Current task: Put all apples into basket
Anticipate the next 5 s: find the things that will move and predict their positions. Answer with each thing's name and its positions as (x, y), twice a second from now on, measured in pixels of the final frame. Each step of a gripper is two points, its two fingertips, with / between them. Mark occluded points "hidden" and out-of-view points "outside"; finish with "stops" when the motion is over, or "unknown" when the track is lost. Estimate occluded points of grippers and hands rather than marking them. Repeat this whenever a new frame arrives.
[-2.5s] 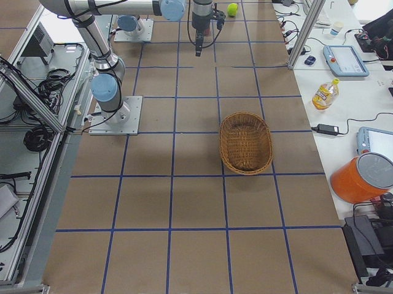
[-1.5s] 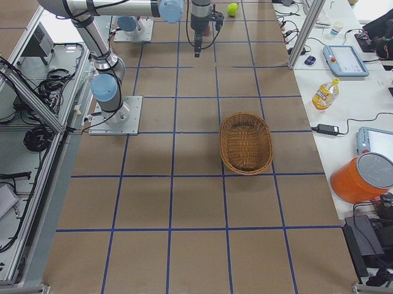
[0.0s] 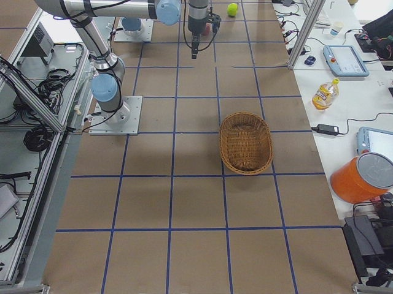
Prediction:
green apple: (232, 9) (232, 9) (232, 9) (232, 9) (233, 7) (233, 6) (233, 13) (231, 28) (229, 43) (225, 51) (220, 58)
robot's left gripper: outside outside outside outside/(232, 5) (233, 5)/(231, 11) (231, 7)/(230, 12) outside/(235, 5) (232, 14)/(235, 21) (226, 43)/(228, 50) (214, 54)/(215, 62) (215, 52)/(216, 61)
robot's right gripper: (195, 46)/(194, 58) (195, 46)/(194, 58) (195, 46)/(194, 58) (197, 46)/(196, 58) (197, 46)/(196, 58) (197, 46)/(196, 58) (197, 46)/(196, 58) (197, 46)/(196, 58) (197, 47)/(196, 59) (195, 52)/(194, 64) (196, 55)/(195, 67)

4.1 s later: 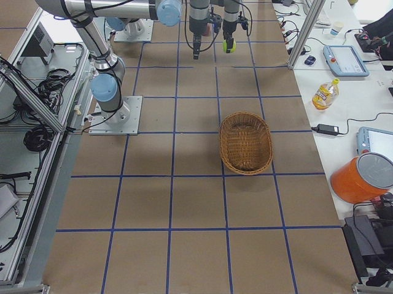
green apple: (229, 46) (224, 52) (219, 59) (216, 64) (216, 64) (216, 64) (216, 64) (216, 63) (218, 60) (220, 56) (226, 77)
robot's left gripper: (223, 47)/(225, 55) (214, 55)/(215, 63) (216, 48)/(218, 56) (226, 9)/(230, 16) outside outside outside outside outside/(222, 2) (219, 1)/(218, 7) (207, 5)/(206, 11)
robot's right gripper: (197, 47)/(196, 59) (195, 53)/(194, 65) (197, 55)/(196, 67) (206, 52)/(205, 64) (215, 47)/(214, 59) (216, 48)/(216, 59) (217, 54)/(216, 65) (217, 58)/(216, 69) (217, 60)/(216, 70) (220, 53)/(218, 63) (231, 62)/(229, 72)

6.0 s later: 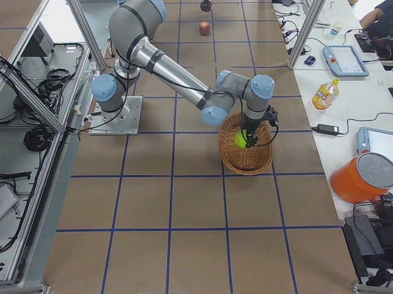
green apple: (243, 139) (244, 149) (246, 158) (248, 159) (248, 159) (248, 159) (248, 159) (247, 160) stops
dark purple apple: (206, 5) (211, 24) (217, 43) (217, 56) (225, 56) (233, 55) (241, 54) (243, 56) stops
red apple: (204, 29) (204, 29) (204, 29) (204, 29) hidden hidden hidden hidden hidden hidden (210, 21)
robot's left gripper: (206, 4)/(205, 9) (213, 12)/(215, 18) (216, 41)/(218, 46) (217, 53)/(218, 59) (223, 43)/(225, 50) (224, 13)/(227, 20) (212, 11)/(213, 18) (204, 20)/(206, 28) (202, 24)/(204, 31) (206, 20)/(207, 25) (208, 16)/(210, 21)
robot's right gripper: (244, 132)/(248, 146) (248, 148)/(252, 162) (248, 148)/(252, 163) (247, 138)/(251, 153) (240, 105)/(244, 120) (236, 73)/(239, 87) (235, 52)/(236, 65) (241, 48)/(241, 61) (245, 44)/(244, 56) (246, 46)/(245, 58) (247, 48)/(246, 59)

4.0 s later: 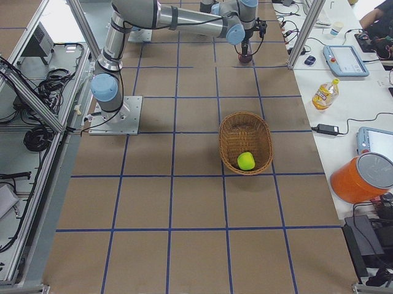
dark purple apple: (245, 58) (245, 58) (245, 58) (248, 58) (252, 58) (257, 59) (259, 79) (260, 99) (259, 120) (252, 137) (245, 143)
red apple: hidden hidden (210, 21) hidden hidden hidden hidden hidden hidden (211, 66) (211, 66)
robot's left gripper: (202, 24)/(204, 31) (205, 20)/(207, 26) (208, 16)/(210, 21) (207, 20)/(209, 25) (206, 26)/(208, 31) (206, 35)/(209, 40) (205, 50)/(208, 55) (208, 53)/(210, 58) (215, 25)/(218, 31) outside/(211, 3) outside
robot's right gripper: (245, 44)/(244, 56) (246, 46)/(245, 57) (247, 48)/(246, 59) (245, 51)/(243, 63) (245, 51)/(244, 61) (258, 54)/(255, 65) (264, 70)/(263, 80) (263, 90)/(263, 102) (258, 116)/(260, 130) (249, 135)/(251, 149) (242, 139)/(244, 153)

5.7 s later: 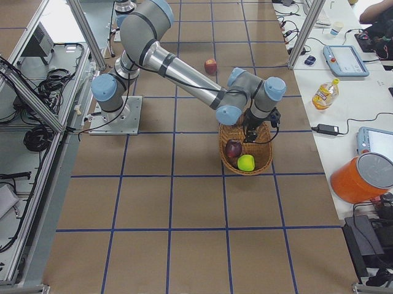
red apple: (211, 66) (211, 66) (211, 66) (211, 66) (211, 66) (211, 66) (211, 66) (220, 66) (229, 65) (236, 76) (241, 98)
robot's right gripper: (243, 127)/(245, 142) (244, 90)/(246, 103) (236, 58)/(236, 69) (228, 52)/(227, 62) (221, 55)/(221, 64) (215, 58)/(214, 67) (211, 61)/(210, 70) (213, 62)/(212, 69) (229, 59)/(228, 67) (247, 77)/(247, 86) (252, 104)/(255, 115)

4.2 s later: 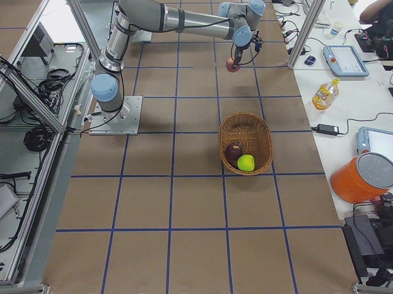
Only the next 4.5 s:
red apple: (233, 65) (238, 86) (244, 108) (249, 129) (251, 132) (253, 135) stops
robot's right gripper: (239, 64)/(238, 72) (251, 91)/(252, 101) (251, 113)/(253, 125) (249, 124)/(251, 137) (246, 117)/(249, 132) (238, 77)/(240, 92) (221, 45)/(221, 57) (210, 45)/(209, 56) stops

